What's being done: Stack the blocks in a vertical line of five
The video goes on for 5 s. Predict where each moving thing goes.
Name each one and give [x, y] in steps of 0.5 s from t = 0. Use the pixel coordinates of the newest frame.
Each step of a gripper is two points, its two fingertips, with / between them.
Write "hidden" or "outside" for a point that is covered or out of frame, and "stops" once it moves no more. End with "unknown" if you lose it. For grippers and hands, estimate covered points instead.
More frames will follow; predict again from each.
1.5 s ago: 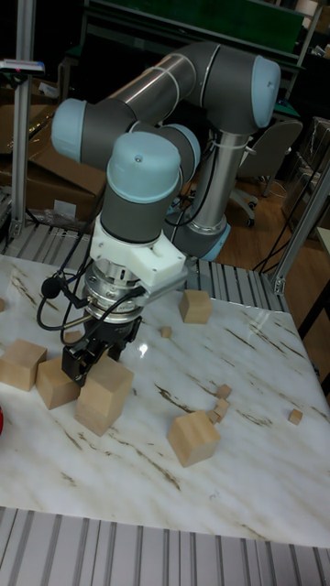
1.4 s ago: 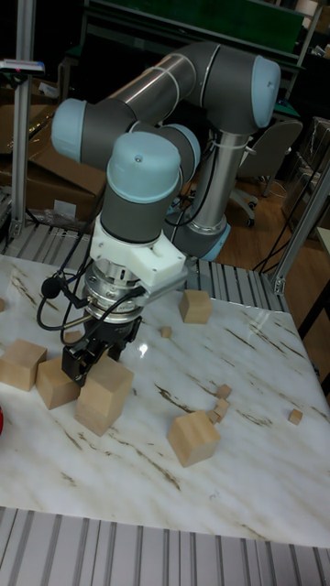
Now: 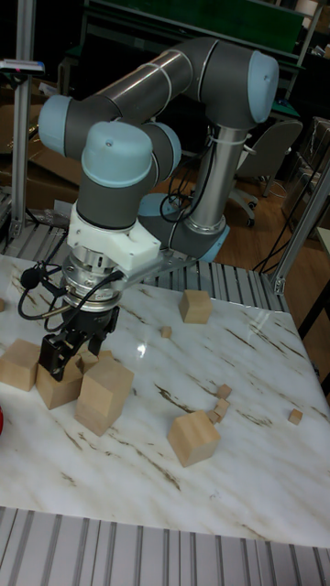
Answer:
black two-finger gripper: [58, 379]/[93, 354] [45, 373]/[82, 349] [32, 368]/[70, 344] [35, 365]/[72, 342] [42, 362]/[76, 341] [45, 360]/[79, 340] [42, 356]/[75, 337] [42, 357]/[75, 338] [47, 364]/[84, 345] [46, 373]/[86, 353] [46, 384]/[89, 364]

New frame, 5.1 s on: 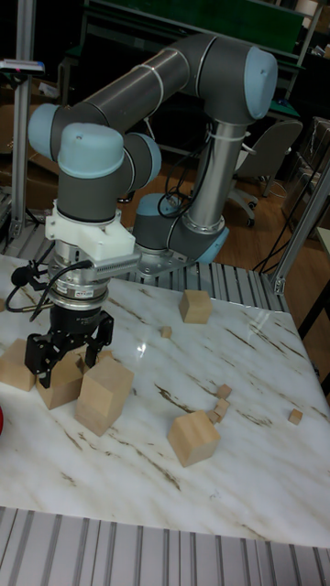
large wooden cube: [60, 380] [60, 380] [60, 380] [60, 380] [59, 378] [58, 376] [58, 372] [63, 358] [67, 344] [68, 332] [65, 325]
black two-finger gripper: [45, 386]/[90, 366] [42, 386]/[87, 366] [39, 386]/[85, 366] [37, 385]/[82, 366] [39, 384]/[80, 365] [41, 383]/[78, 365] [43, 378]/[78, 362] [48, 363]/[82, 347] [53, 348]/[87, 331] [55, 336]/[88, 319] [52, 328]/[85, 312]

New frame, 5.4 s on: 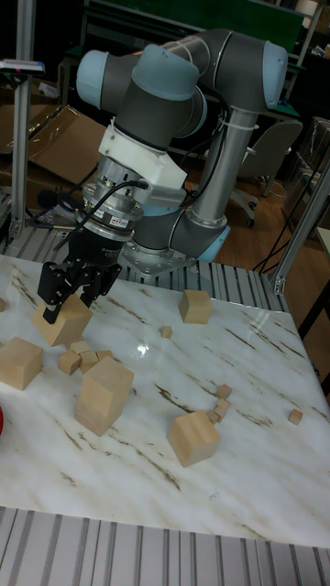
large wooden cube: [62, 320] [68, 314] [73, 309] [90, 305] [103, 308] [106, 321] [110, 332] [119, 338] [125, 344] [128, 349] [130, 354]
black two-finger gripper: [50, 322]/[83, 307] [55, 316]/[88, 301] [60, 310]/[93, 295] [77, 307]/[110, 292] [90, 311]/[123, 295] [94, 323]/[126, 306] [98, 333]/[131, 316] [106, 340]/[140, 323] [112, 346]/[145, 328] [116, 352]/[147, 332] [120, 359]/[150, 336]

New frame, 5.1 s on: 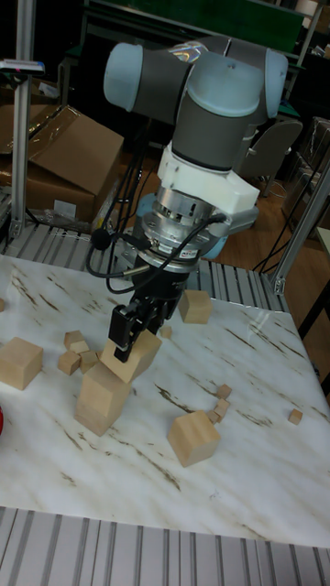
large wooden cube: [131, 355] [134, 361] [134, 365] [129, 366] [125, 367] [121, 366] [117, 363] [113, 361] stops
black two-finger gripper: [121, 360]/[150, 337] [123, 365]/[154, 342] [123, 370]/[154, 345] [117, 373]/[149, 347] [111, 375]/[144, 349] [108, 374]/[140, 347] [105, 371]/[135, 344] [102, 369]/[130, 341] [102, 369]/[129, 341] [103, 370]/[129, 342] [104, 372]/[129, 342]

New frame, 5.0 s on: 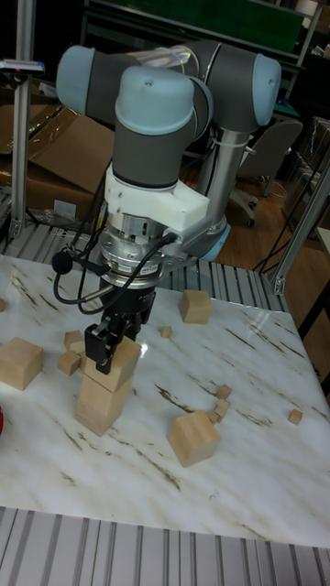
black two-finger gripper: [104, 372]/[129, 342] [103, 372]/[129, 342] [103, 371]/[129, 342] [103, 371]/[128, 342] [105, 372]/[131, 342] [105, 372]/[130, 342] [104, 371]/[129, 342] [104, 372]/[132, 341] [105, 374]/[135, 339] [105, 372]/[137, 337] [104, 365]/[138, 332]

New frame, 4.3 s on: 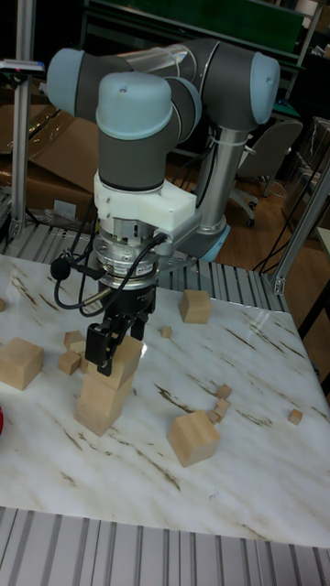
black two-finger gripper: [105, 374]/[137, 339] [104, 368]/[138, 334] [104, 361]/[138, 330] [103, 354]/[133, 328] [98, 339]/[110, 330] [97, 336]/[102, 335] [101, 346]/[105, 345] [104, 353]/[108, 352] [104, 349]/[109, 349] [105, 346]/[109, 346] [79, 343]/[83, 343]

